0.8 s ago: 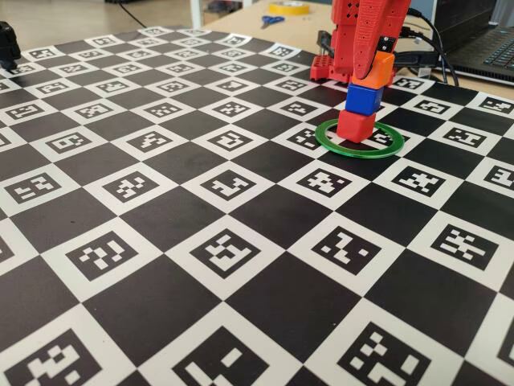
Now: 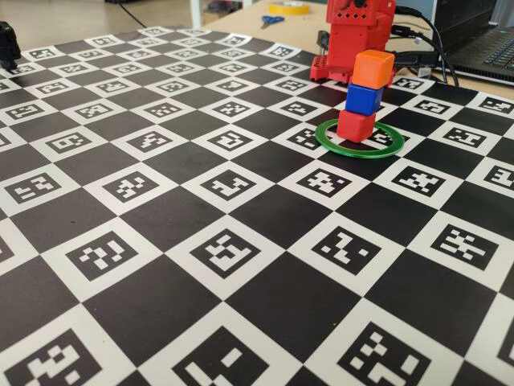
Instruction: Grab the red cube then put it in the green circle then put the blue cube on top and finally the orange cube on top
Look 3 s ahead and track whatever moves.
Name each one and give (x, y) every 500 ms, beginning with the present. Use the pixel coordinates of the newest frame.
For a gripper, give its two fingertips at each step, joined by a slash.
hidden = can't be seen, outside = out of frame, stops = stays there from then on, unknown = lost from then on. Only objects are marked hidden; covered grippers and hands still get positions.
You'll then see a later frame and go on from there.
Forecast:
red robot gripper: outside outside (269, 8)/(266, 7) (250, 37)/(246, 37) (259, 73)/(254, 74) (281, 94)/(274, 95) (287, 96)/(280, 97)

